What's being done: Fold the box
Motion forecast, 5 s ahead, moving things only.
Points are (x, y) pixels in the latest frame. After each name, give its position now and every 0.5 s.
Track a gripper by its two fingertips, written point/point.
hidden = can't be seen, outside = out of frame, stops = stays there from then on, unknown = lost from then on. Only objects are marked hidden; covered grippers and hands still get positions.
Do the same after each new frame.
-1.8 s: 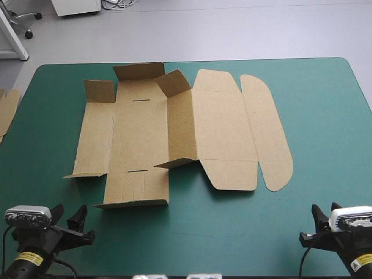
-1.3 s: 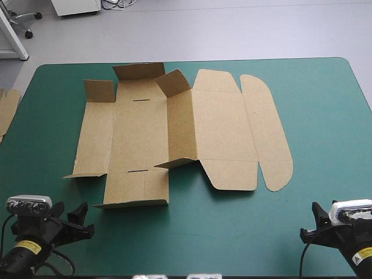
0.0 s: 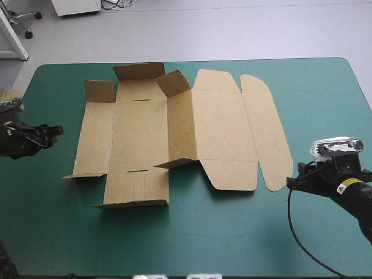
brown cardboard box: (181, 134) (181, 134) (183, 133) (188, 133) (189, 133) (190, 130) (195, 136) (202, 155) (200, 158) (198, 160) (196, 169)
left gripper: (49, 134)/(57, 140) (51, 153)/(64, 143) (76, 155)/(86, 145) (101, 147)/(109, 141) (105, 145)/(110, 142) (105, 134)/(109, 132) (111, 117)/(115, 115) (128, 113)/(132, 111) (143, 108)/(147, 108) (158, 103)/(161, 105) (163, 109)/(165, 113)
right gripper: (300, 164)/(321, 162) (298, 171)/(319, 169) (299, 172)/(320, 170) (304, 165)/(324, 163) (305, 163)/(325, 162) (305, 164)/(325, 162) (305, 166)/(325, 164) (306, 167)/(326, 165) (307, 170)/(326, 168) (308, 174)/(327, 171) (313, 160)/(330, 157)

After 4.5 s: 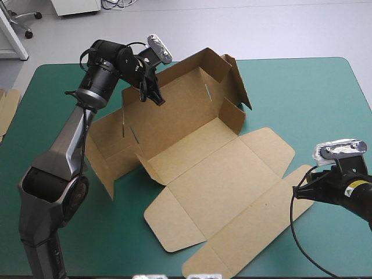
brown cardboard box: (198, 160) (196, 170) (194, 179) (192, 188) stops
left gripper: (159, 102)/(162, 105) (163, 110)/(165, 113) (166, 117)/(168, 122) (170, 125)/(170, 131) (168, 122)/(168, 129) (166, 121)/(167, 128) (168, 120)/(169, 127) (170, 120)/(170, 127) stops
right gripper: (308, 174)/(327, 171) (314, 159)/(330, 156) (319, 144)/(334, 141) (325, 128)/(337, 127) (307, 105)/(315, 104) (293, 90)/(298, 89) (284, 90)/(288, 89) (275, 91)/(279, 89) (265, 101)/(268, 99) (257, 117)/(260, 115) (255, 124)/(257, 122)

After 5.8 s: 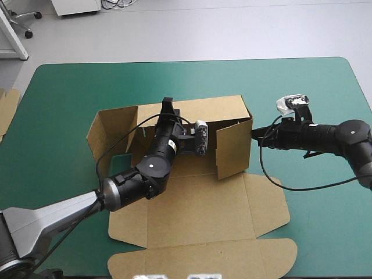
brown cardboard box: (192, 185) (192, 185) (194, 185) (194, 185) (194, 185) (194, 185) (194, 185) (193, 185) (192, 185) (189, 187) (185, 189)
right gripper: (251, 135)/(252, 133) (248, 139)/(248, 135) (247, 159)/(249, 156) (262, 127)/(265, 124) (272, 100)/(275, 98) (269, 90)/(273, 89) (262, 96)/(265, 95) (253, 110)/(255, 108) (248, 132)/(248, 129) (245, 140)/(246, 136) (246, 147)/(246, 143)

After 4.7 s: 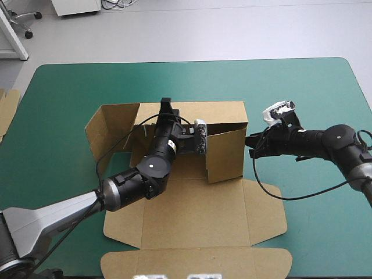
brown cardboard box: (188, 187) (184, 190) (184, 190) (187, 188) (192, 186) (197, 183) (200, 181) (203, 181) (205, 181) (206, 184) (207, 188)
left gripper: (173, 119)/(173, 126) (173, 119)/(174, 126) (174, 119)/(174, 126) (177, 116)/(177, 123) (181, 114)/(182, 121) (185, 112)/(186, 119) (187, 110)/(187, 117) (187, 108)/(188, 122) (187, 104)/(189, 129) (195, 107)/(196, 135) (204, 111)/(205, 142)
right gripper: (245, 142)/(245, 139) (247, 149)/(246, 146) (243, 159)/(242, 155) (240, 150)/(239, 146) (239, 142)/(238, 138) (238, 134)/(238, 130) (241, 132)/(241, 128) (245, 128)/(246, 124) (248, 124)/(252, 120) (247, 124)/(252, 120) (244, 125)/(250, 122)

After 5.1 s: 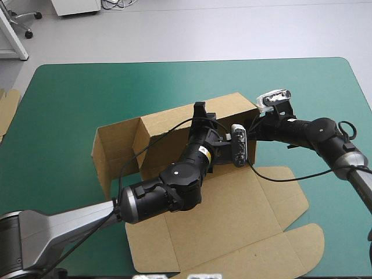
brown cardboard box: (207, 188) (208, 187) (207, 185) (208, 184) (222, 187) (226, 184) (227, 183) (226, 181) (224, 178) stops
left gripper: (206, 112)/(206, 143) (136, 83)/(151, 108) (66, 65)/(92, 81) (14, 100)/(38, 102) (36, 132)/(61, 135) (40, 134)/(65, 137) (42, 135)/(67, 138) stops
right gripper: (244, 125)/(249, 122) (246, 125)/(251, 122) (247, 125)/(252, 122) (252, 125)/(257, 123) (263, 123)/(267, 122) (266, 119)/(271, 118) (259, 116)/(265, 115) (263, 112)/(271, 112) (276, 108)/(285, 108) (274, 118)/(285, 118) (262, 119)/(274, 118)

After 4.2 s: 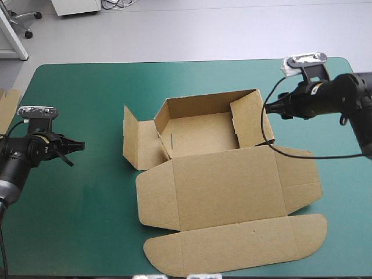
brown cardboard box: (224, 178) (224, 178) (224, 178) (225, 178) (227, 180) (228, 153) (226, 143) (225, 144) (229, 142) (233, 141) (236, 140)
left gripper: (44, 137)/(69, 140) (44, 137)/(69, 140) (44, 137)/(69, 140) (44, 137)/(69, 140) (44, 137)/(69, 140) (62, 139)/(81, 142) (98, 137)/(105, 139) (123, 126)/(126, 129) (131, 116)/(132, 119) (138, 105)/(139, 108) (150, 95)/(151, 98)
right gripper: (281, 117)/(292, 117) (269, 118)/(281, 118) (257, 119)/(269, 118) (251, 121)/(262, 119) (255, 124)/(262, 121) (269, 95)/(274, 93) (274, 83)/(279, 81) (274, 83)/(278, 81) (275, 82)/(280, 80) stops

